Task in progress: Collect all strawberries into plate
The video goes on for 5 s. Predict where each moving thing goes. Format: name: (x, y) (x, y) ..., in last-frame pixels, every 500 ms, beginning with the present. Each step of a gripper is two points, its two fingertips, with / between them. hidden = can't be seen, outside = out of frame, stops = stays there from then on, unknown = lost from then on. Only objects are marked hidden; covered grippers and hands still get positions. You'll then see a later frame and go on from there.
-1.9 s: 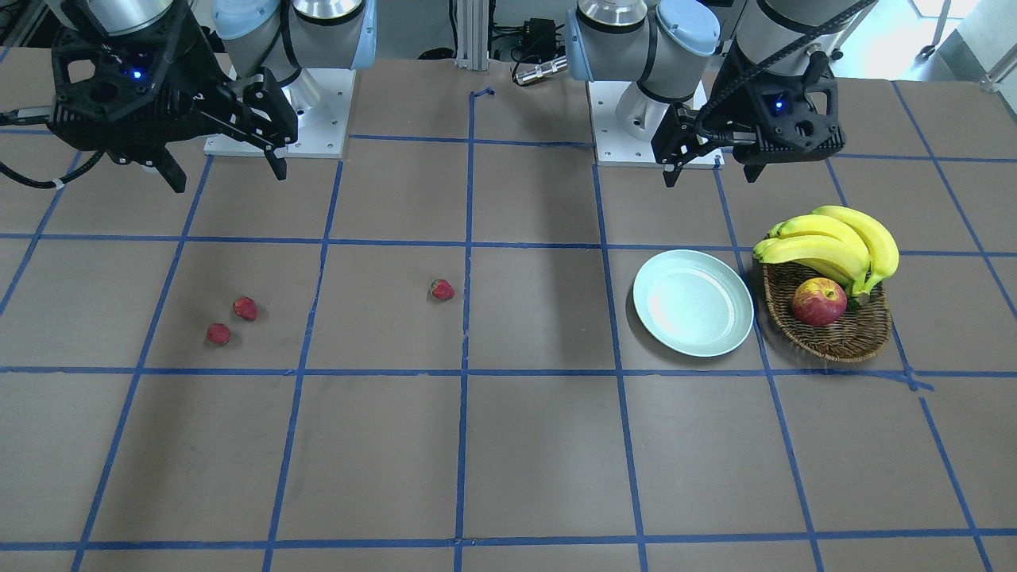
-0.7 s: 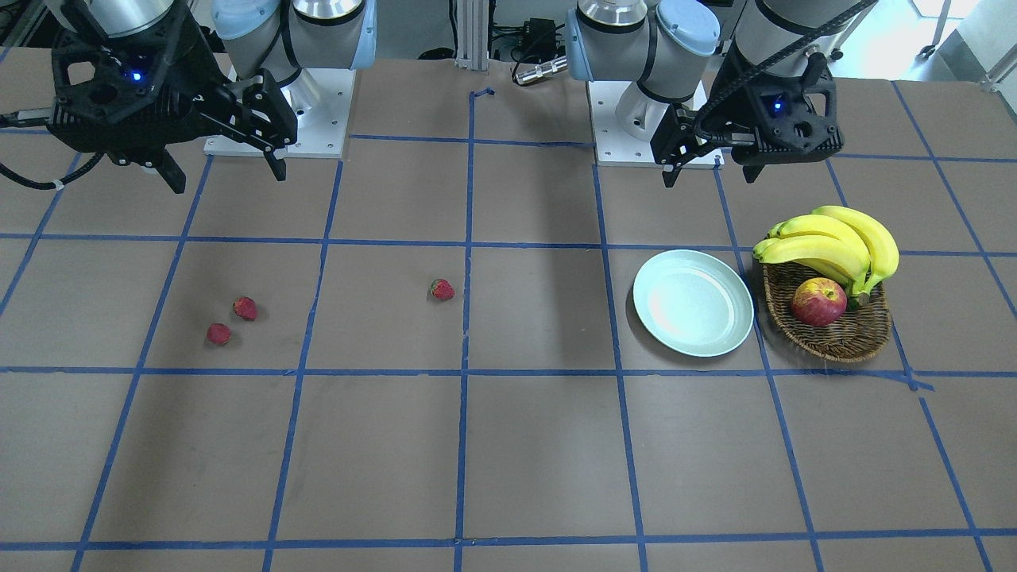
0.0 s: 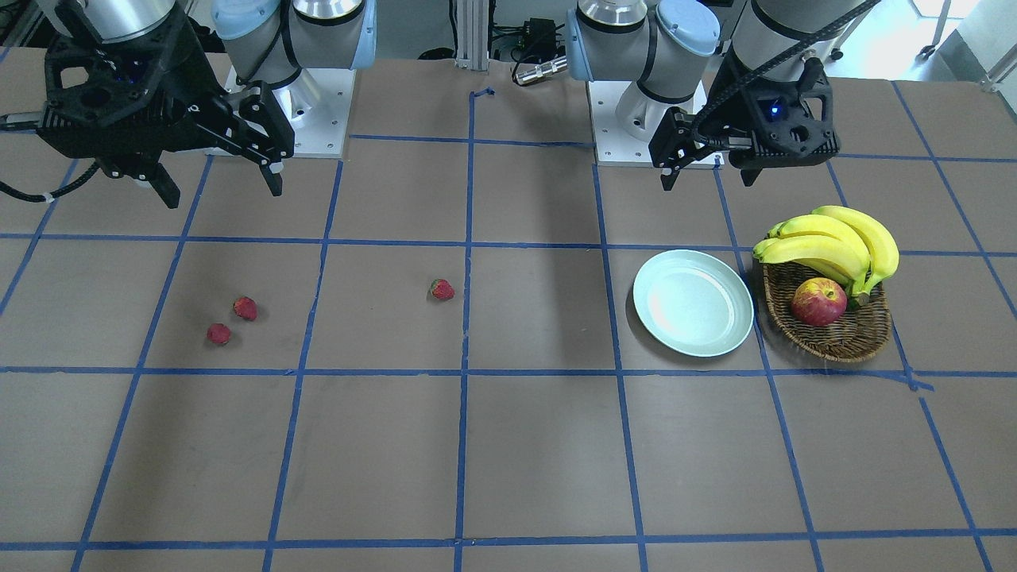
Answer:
red strawberry: (245, 308) (245, 308) (245, 308) (245, 308) (245, 308) (245, 309) (244, 311) (257, 313) (330, 308) (475, 296) (488, 297)
robot's right gripper: (275, 189)/(181, 200) (274, 234)/(187, 243) (260, 286)/(190, 287) (259, 307)/(201, 303) (266, 314)/(211, 309) (264, 311)/(218, 306) (258, 312)/(232, 309) (248, 316)/(228, 314) (342, 311)/(320, 309) (484, 295)/(463, 293) (519, 291)/(499, 289)

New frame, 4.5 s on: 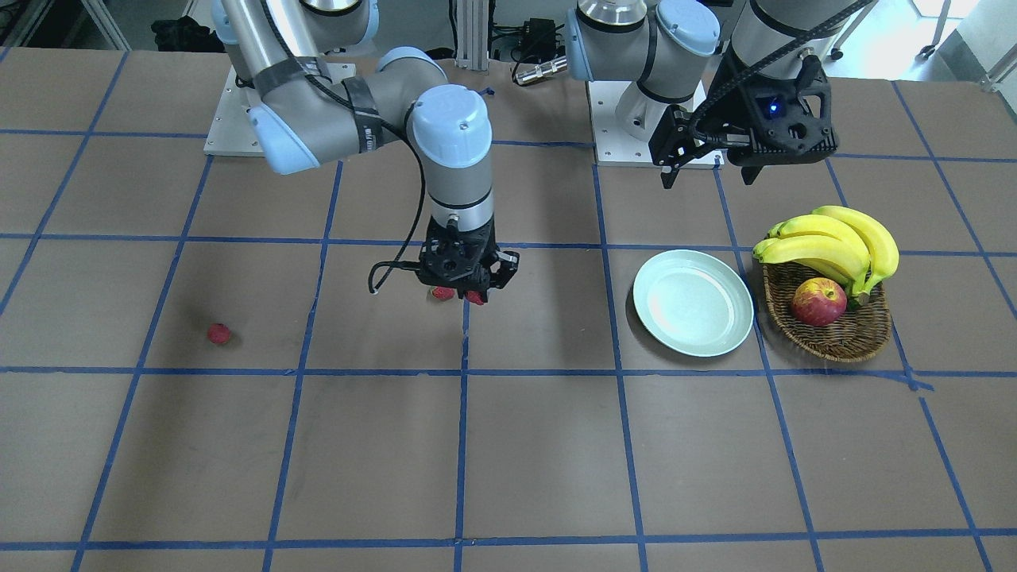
red strawberry: (475, 296) (488, 297) (501, 298) (510, 299) stops
robot's right gripper: (483, 296)/(462, 293) (519, 291)/(499, 289) (513, 298)/(463, 295) (440, 292)/(387, 290) (438, 292)/(385, 289) (447, 292)/(393, 288) (454, 284)/(405, 280) (452, 288)/(428, 287) (449, 292)/(430, 291) (480, 289)/(460, 287) (536, 284)/(516, 281)

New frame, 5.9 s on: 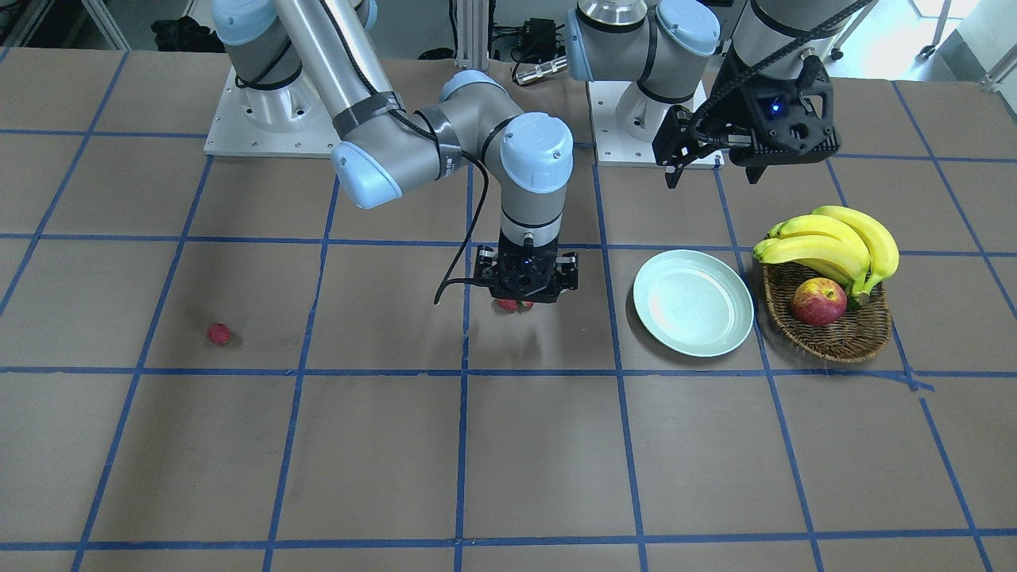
red strawberry: (219, 334) (219, 334) (219, 334) (220, 334) (222, 335) (236, 333) (267, 329) (402, 309) (489, 303) (507, 307) (506, 310)
robot's right gripper: (549, 295)/(495, 290) (421, 307)/(357, 303) (263, 323)/(200, 319) (222, 327)/(167, 320) (241, 328)/(194, 323) (237, 334)/(219, 333) (255, 332)/(236, 331) (417, 304)/(398, 302) (506, 299)/(489, 297) (515, 306)/(497, 303) (525, 306)/(485, 301)

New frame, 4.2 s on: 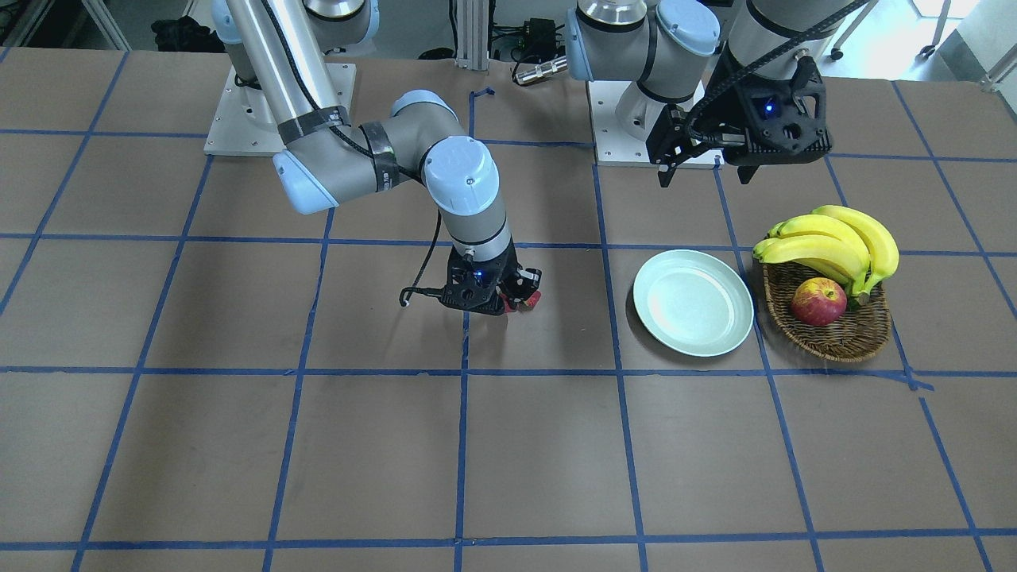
robot's left gripper: (738, 179)/(665, 183) (741, 180)/(668, 185) (746, 189)/(674, 195) (723, 228)/(656, 235) (657, 242)/(605, 264) (606, 264)/(560, 291) (584, 274)/(542, 300) (572, 278)/(531, 303) (563, 281)/(527, 304) (557, 282)/(523, 303) (539, 289)/(526, 297)
robot's right gripper: (512, 302)/(495, 300) (518, 306)/(495, 303) (516, 308)/(461, 303) (374, 306)/(309, 304) (310, 248)/(229, 247) (297, 221)/(211, 221) (297, 226)/(212, 226) (298, 230)/(214, 230) (298, 228)/(214, 228) stops

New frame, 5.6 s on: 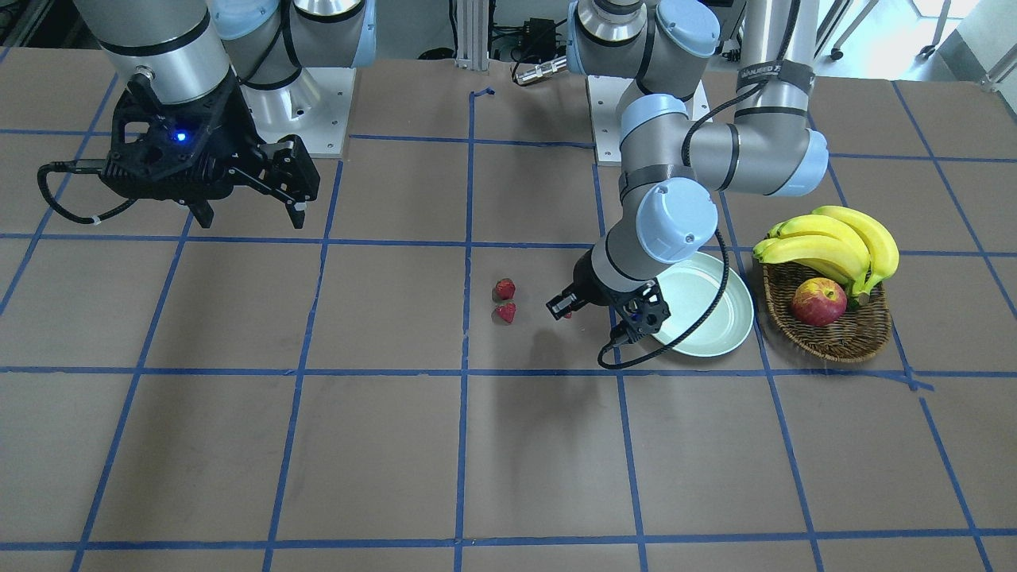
robot's left gripper: (570, 304)/(556, 313) (690, 317)/(673, 325) (729, 305)/(712, 311) (731, 301)/(708, 308) (754, 301)/(702, 319) (695, 314)/(640, 328) (607, 315)/(551, 322) (566, 321)/(512, 326) (548, 311)/(497, 318) (534, 307)/(489, 313) (523, 307)/(490, 312)

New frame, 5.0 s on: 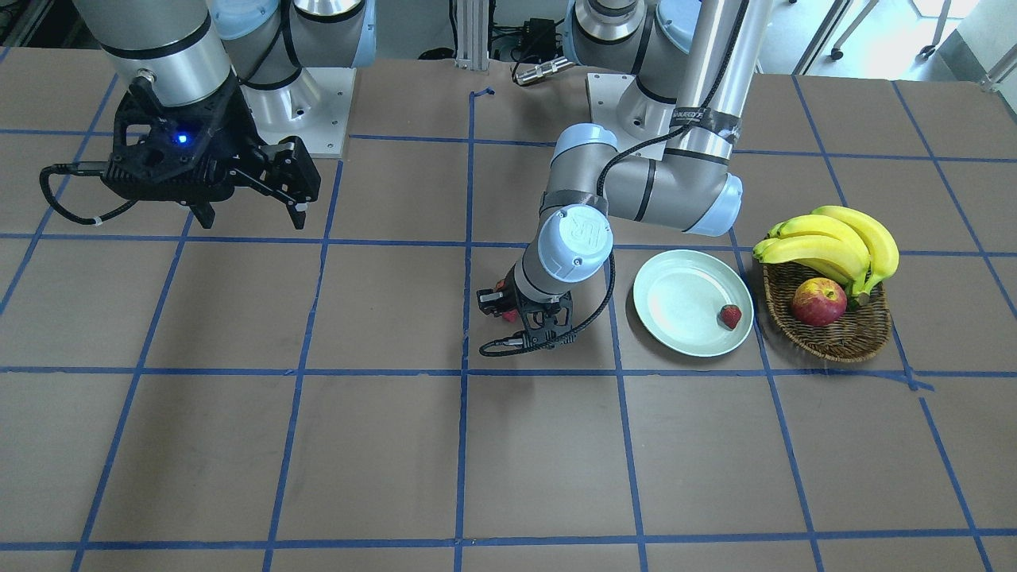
red strawberry: (504, 289) (504, 289) (504, 289) (504, 289) (504, 289) (504, 289) (505, 290) (506, 291) (506, 292) (503, 293) (535, 312)
red strawberry: (508, 313) hidden hidden hidden (667, 273) hidden hidden hidden (672, 268) stops
robot's left gripper: (521, 308)/(492, 312) (528, 319)/(510, 322) (648, 322)/(630, 327) (719, 295)/(701, 301) (731, 291)/(691, 302) (689, 293)/(632, 302) (594, 291)/(538, 300) (535, 287)/(486, 298) (523, 285)/(478, 298) (503, 286)/(486, 291) (531, 304)/(514, 310)

